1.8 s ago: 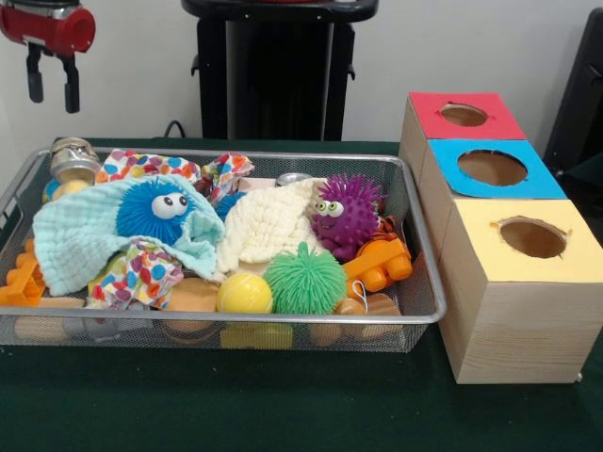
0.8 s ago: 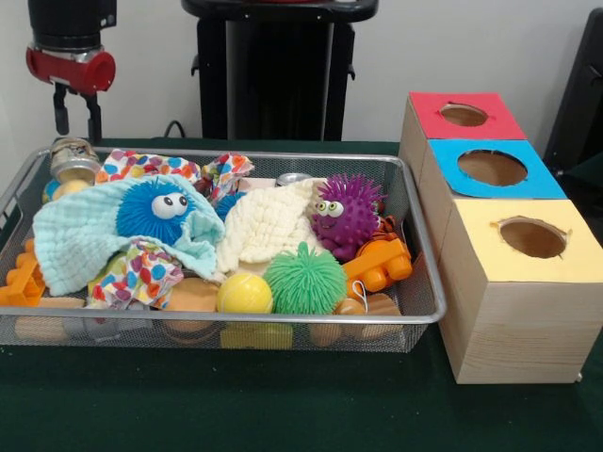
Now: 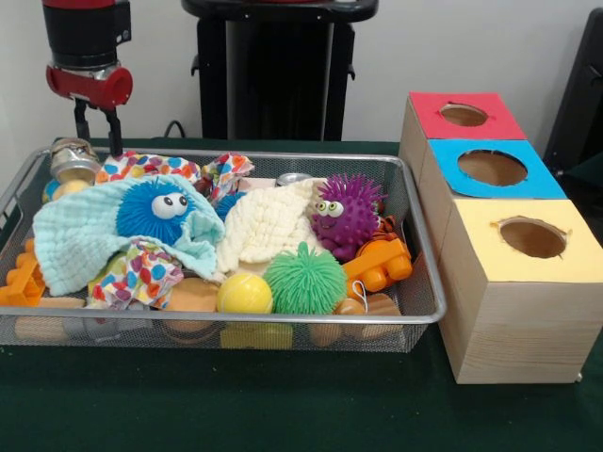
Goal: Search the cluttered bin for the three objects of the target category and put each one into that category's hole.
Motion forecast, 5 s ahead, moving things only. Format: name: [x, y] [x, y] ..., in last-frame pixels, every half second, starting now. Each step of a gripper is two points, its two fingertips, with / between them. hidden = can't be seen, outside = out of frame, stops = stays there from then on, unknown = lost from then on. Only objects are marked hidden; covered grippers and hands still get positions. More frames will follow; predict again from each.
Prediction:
crushed silver can: [74, 161] [74, 161] [74, 161] [74, 161] [74, 161] [74, 161] [70, 165] [64, 172] [63, 177] [61, 178] [81, 168]
gripper: [108, 153]/[84, 147] [108, 153]/[84, 146] [106, 152]/[82, 146] [105, 152]/[81, 145] [105, 152]/[81, 145] [102, 152]/[78, 145] [83, 156]/[59, 148] [74, 164]/[49, 157] [69, 167]/[58, 164] [61, 167]/[50, 164] [75, 154]/[64, 151]

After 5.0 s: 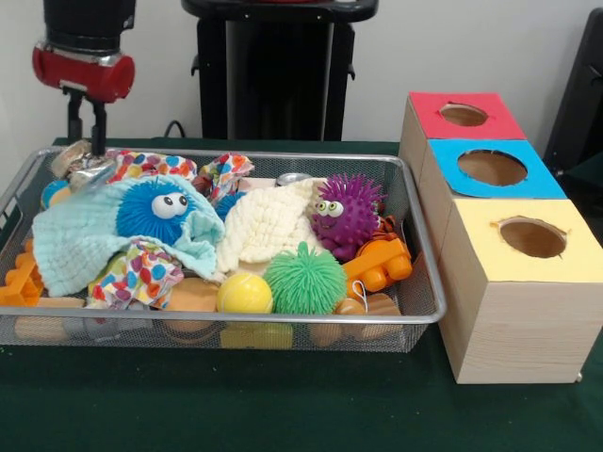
crushed silver can: [84, 167] [126, 150] [135, 138] [147, 142] [191, 167] [191, 261] [191, 270] stops
gripper: [91, 150]/[80, 147] [139, 125]/[129, 122] [130, 114]/[119, 112] [150, 118]/[139, 115] [201, 133]/[192, 131] [220, 134]/[220, 134] [262, 118]/[262, 118] [258, 130]/[258, 130] [250, 145]/[250, 145] stops

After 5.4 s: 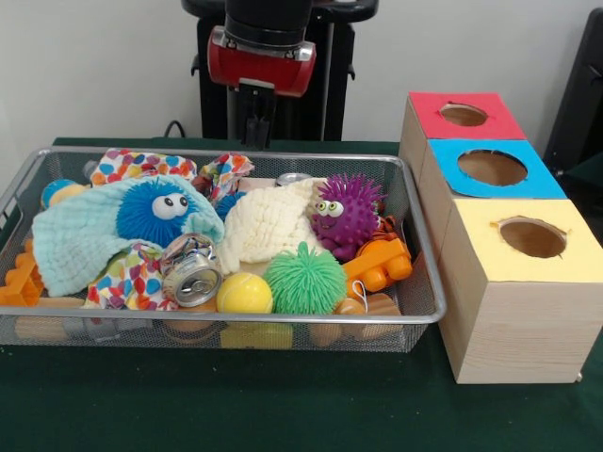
gripper: [250, 147]/[250, 147] [221, 139]/[221, 139] [159, 125]/[159, 125] [105, 133]/[105, 133] [90, 165]/[90, 165] [97, 173]/[97, 173] [153, 170]/[153, 170] [208, 177]/[152, 165] [226, 182]/[173, 172] [211, 179]/[160, 167] [207, 174]/[158, 162]

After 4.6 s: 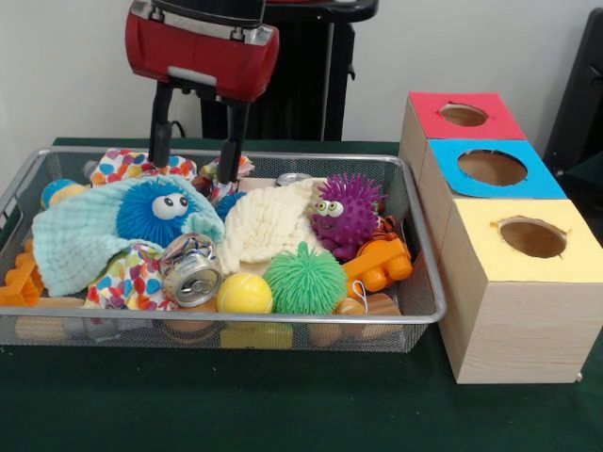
gripper: [210, 178]/[159, 167] [207, 174]/[158, 162] [199, 176]/[153, 162] [188, 175]/[147, 159] [192, 198]/[153, 181] [178, 229]/[142, 212] [166, 239]/[132, 222] [173, 241]/[138, 224] [199, 246]/[163, 229] [204, 253]/[169, 236] [203, 266]/[168, 250]

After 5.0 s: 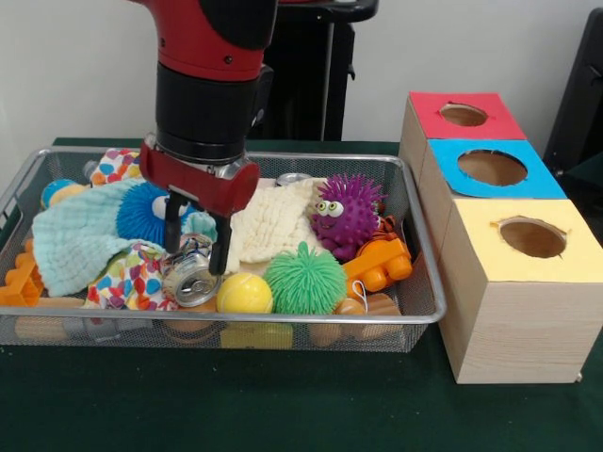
gripper: [203, 268]/[169, 252] [210, 275]/[176, 260] [210, 278]/[175, 262] [210, 266]/[175, 251] [204, 247]/[169, 233] [192, 246]/[158, 231] [199, 239]/[168, 225] [210, 232]/[179, 218] [212, 236]/[182, 222] [217, 244]/[188, 230] [220, 253]/[192, 239]

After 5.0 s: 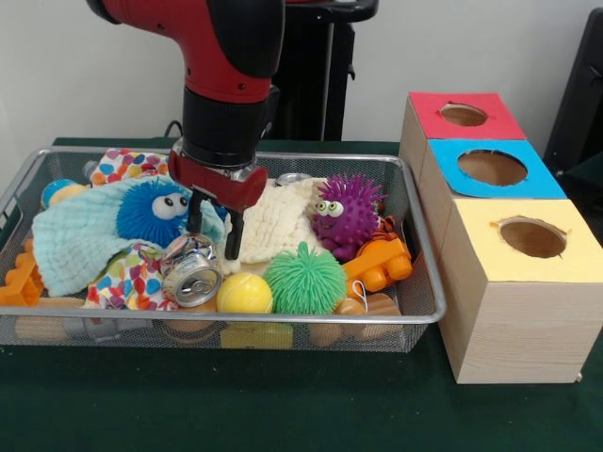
crushed silver can: [191, 270] [191, 270] [190, 273] [188, 279] stops
gripper: [220, 253]/[192, 239] [220, 255]/[192, 241] [204, 256]/[177, 242] [180, 253]/[178, 252] [175, 256]/[175, 256] [187, 265]/[159, 250] [189, 256]/[160, 242] [189, 234]/[159, 219] [176, 228]/[147, 212] [150, 232]/[128, 215] [148, 227]/[133, 210]

